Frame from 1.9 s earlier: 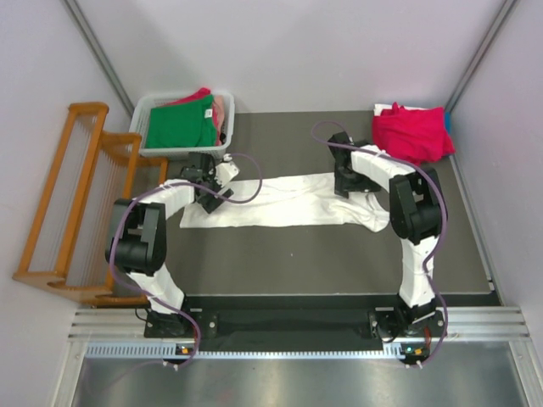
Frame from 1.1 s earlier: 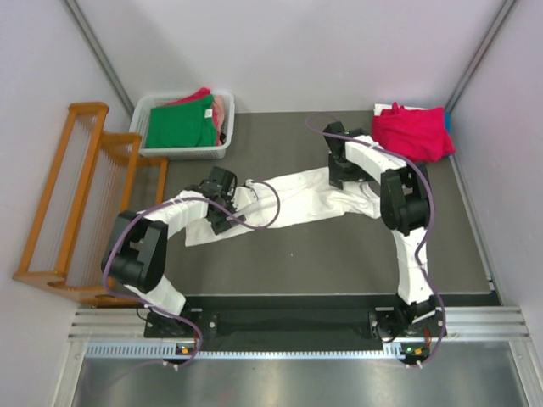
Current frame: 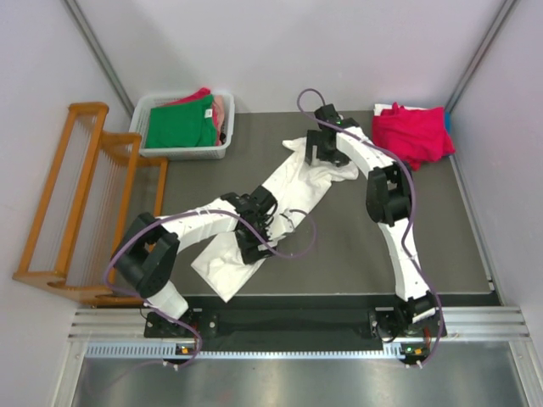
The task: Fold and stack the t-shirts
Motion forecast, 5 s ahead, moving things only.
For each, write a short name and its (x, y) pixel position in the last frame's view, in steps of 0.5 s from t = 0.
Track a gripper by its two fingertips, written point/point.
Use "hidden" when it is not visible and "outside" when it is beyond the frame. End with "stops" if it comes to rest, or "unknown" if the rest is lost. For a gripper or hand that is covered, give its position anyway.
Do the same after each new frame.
white t-shirt: (271, 212) (271, 212) (271, 212) (271, 212) (271, 212) (273, 211) (280, 208) (283, 206) stops
robot's left gripper: (246, 237)/(252, 263) (258, 231)/(265, 256) (221, 218)/(234, 240) (220, 229)/(232, 251) (221, 236)/(233, 258) (225, 237)/(235, 259) (259, 247)/(264, 272) (259, 247)/(265, 273) (224, 224)/(238, 243) (210, 228)/(227, 243) (164, 224)/(186, 223)
robot's right gripper: (309, 163)/(334, 165) (304, 154)/(328, 156) (313, 152)/(341, 151) (311, 188)/(338, 185) (308, 189)/(333, 187) (308, 187)/(334, 185) (314, 174)/(339, 174) (314, 169)/(338, 168) (314, 180)/(341, 176) (303, 209)/(330, 198) (283, 261)/(306, 238)

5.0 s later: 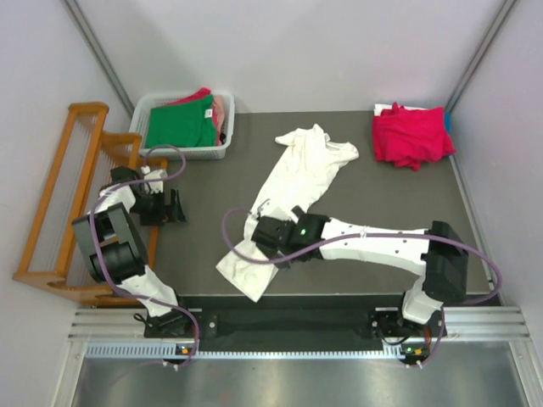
white t-shirt: (284, 206) (284, 206) (284, 206) (284, 206) (284, 206) (284, 206) (285, 205) (287, 205) (292, 204) (297, 204) (297, 200)
robot's right gripper: (285, 257)/(308, 236) (247, 290)/(265, 263) (249, 306)/(265, 278) (249, 313)/(262, 285) (244, 307)/(256, 283) (252, 294)/(263, 277) (260, 283)/(260, 283) (270, 301)/(270, 301) (285, 267)/(285, 267) (303, 227)/(303, 227) (299, 213)/(299, 213)

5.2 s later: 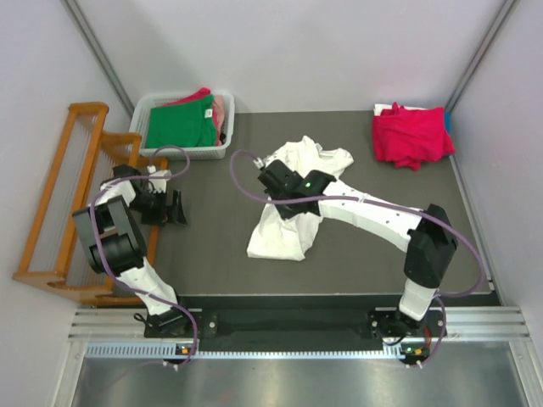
robot's left gripper: (166, 225)/(187, 225) (168, 224)/(189, 225) (173, 214)/(193, 216) (175, 217)/(195, 219) (177, 218)/(197, 220) (179, 218)/(199, 220) (183, 217)/(203, 219) (220, 224)/(238, 235) (238, 235)/(255, 247) (241, 232)/(258, 244) (248, 239)/(263, 251)
robot's right gripper: (286, 210)/(286, 210) (320, 228)/(320, 228) (296, 194)/(296, 194) (315, 226)/(322, 223) (304, 197)/(330, 187) (284, 256)/(306, 237) (287, 277)/(307, 258) (292, 277)/(313, 261) (293, 262)/(314, 252) (292, 263)/(310, 255) (290, 260)/(307, 253)

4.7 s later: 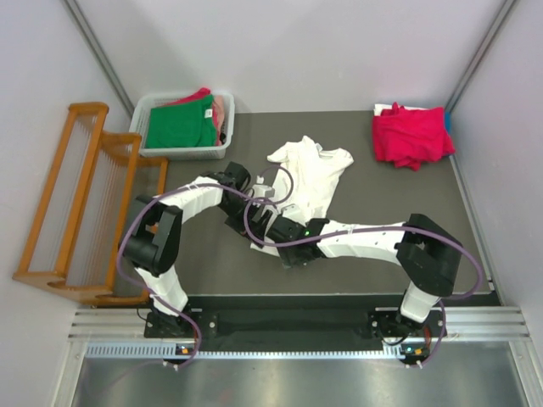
white t-shirt: (300, 198) (300, 198) (300, 198) (300, 198) (300, 198) (300, 198) (298, 208) (296, 215) (299, 207) (299, 202) (300, 197)
robot's left gripper: (246, 235)/(261, 247) (247, 243)/(260, 253) (246, 241)/(261, 254) (250, 244)/(258, 251) (252, 246)/(256, 249) (254, 248)/(254, 248) (247, 251)/(247, 251) (244, 248)/(244, 248) (262, 204)/(262, 204) (265, 182)/(265, 182) (268, 171)/(268, 171)
robot's right gripper: (290, 261)/(308, 254) (289, 260)/(307, 254) (293, 264)/(309, 259) (295, 265)/(309, 260) (298, 262)/(309, 259) (302, 260)/(302, 260) (303, 271)/(303, 271) (306, 273)/(306, 273) (322, 225)/(322, 225) (319, 207)/(319, 207) (328, 184)/(328, 184)

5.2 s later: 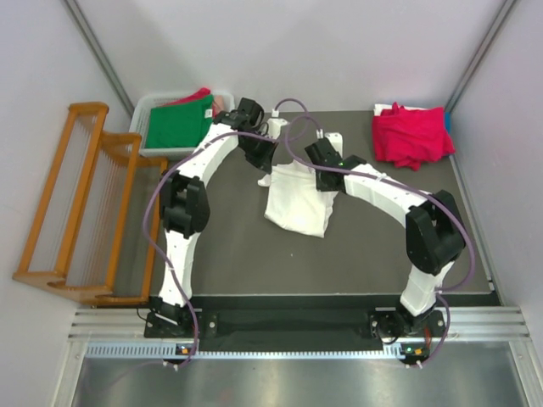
robot's left gripper: (268, 171)/(268, 171) (273, 166)/(273, 166) (251, 166)/(268, 178) (222, 138)/(243, 148) (176, 151)/(201, 155) (176, 160)/(199, 164) (179, 160)/(201, 164) stops
robot's right gripper: (328, 184)/(328, 184) (330, 182)/(330, 182) (335, 188)/(351, 188) (334, 173)/(361, 173) (302, 191)/(321, 187) (296, 211)/(316, 206) (295, 198)/(316, 193) (280, 204)/(302, 196) (275, 218)/(295, 210) (275, 225)/(294, 216) (268, 199)/(289, 190)

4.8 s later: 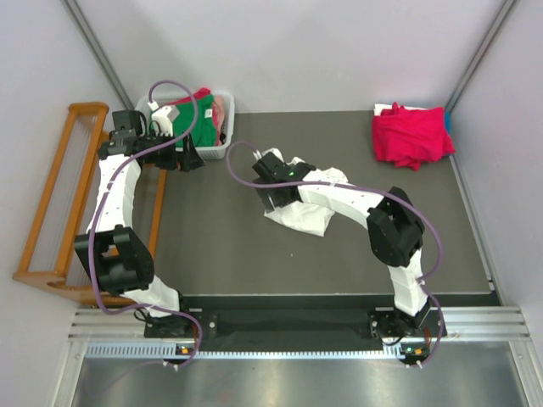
robot's left gripper: (182, 161)/(203, 165) (183, 163)/(204, 167) (184, 163)/(205, 167) (185, 164)/(206, 168) (187, 165)/(208, 168) (187, 165)/(208, 169) (187, 165)/(208, 169) (189, 165)/(209, 169) (191, 166)/(211, 170) stops
robot's right gripper: (272, 206)/(292, 197) (270, 201)/(290, 192) (270, 204)/(287, 196) (270, 221)/(288, 212) (267, 196)/(288, 186) (286, 208)/(307, 199) (284, 213)/(303, 205) (274, 217)/(292, 208) (292, 189)/(313, 183) (325, 189)/(346, 188) (325, 188)/(345, 188)

